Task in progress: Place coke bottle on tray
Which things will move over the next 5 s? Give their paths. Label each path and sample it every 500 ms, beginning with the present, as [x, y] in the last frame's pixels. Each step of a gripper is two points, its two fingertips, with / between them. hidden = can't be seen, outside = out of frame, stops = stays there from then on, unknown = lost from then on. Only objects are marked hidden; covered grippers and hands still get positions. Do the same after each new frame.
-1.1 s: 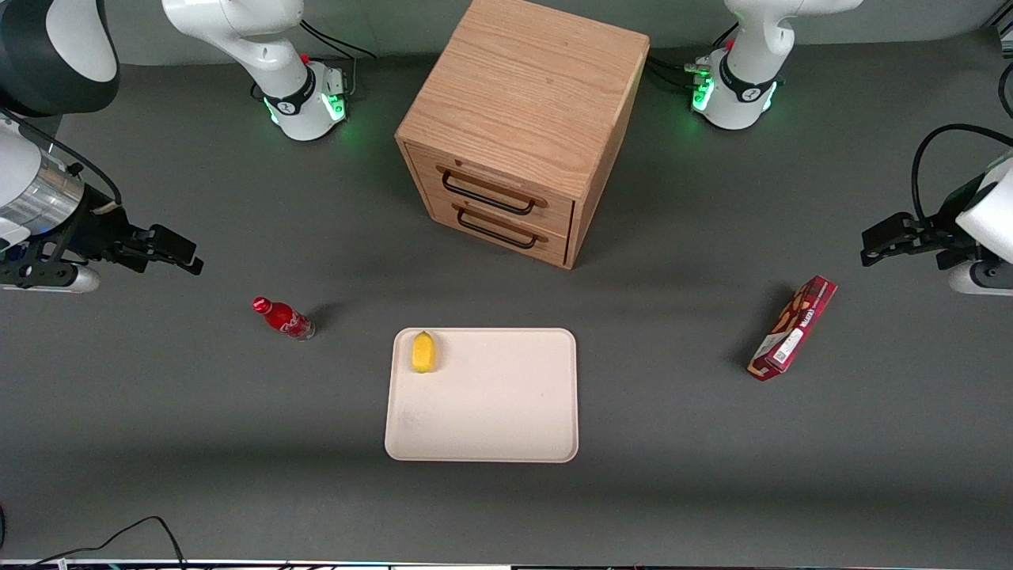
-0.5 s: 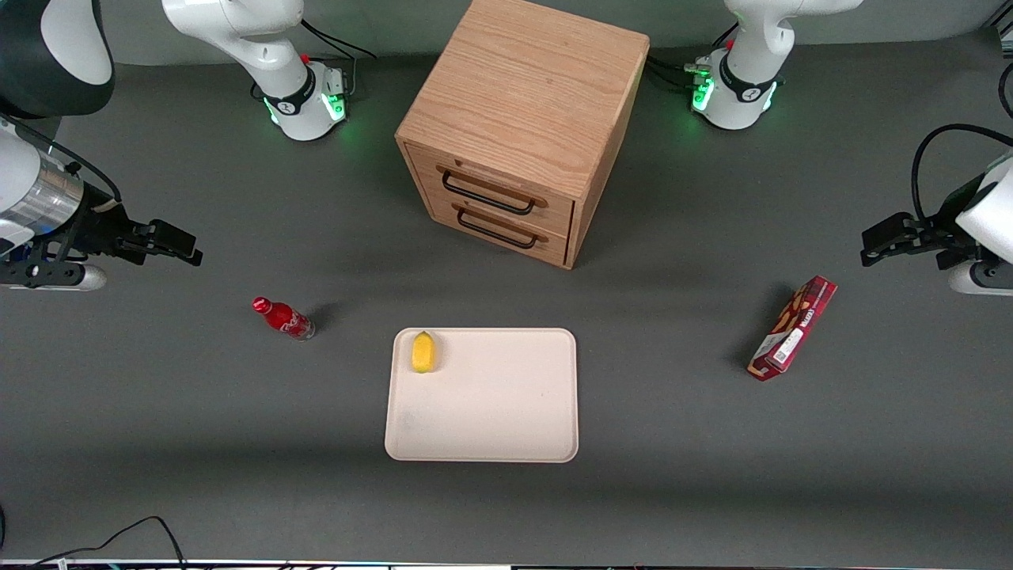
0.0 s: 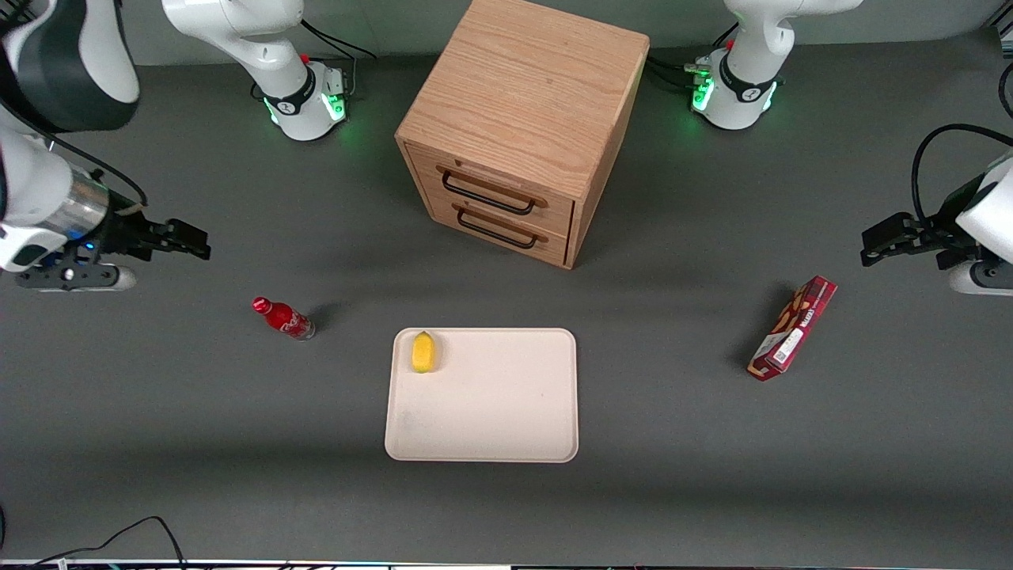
red coke bottle: [285, 318] [285, 318] [285, 318] [285, 318] [239, 304] [190, 291] [286, 354] [395, 400] [405, 412] stops
gripper: [154, 256]/[207, 255] [226, 297]/[272, 294] [243, 309]/[286, 305] [260, 309]/[274, 308] [206, 295]/[223, 294] [142, 284]/[162, 283] [258, 351]/[277, 351] [369, 392]/[385, 395] [381, 404]/[398, 407] [333, 379]/[382, 387] [174, 267]/[230, 264]

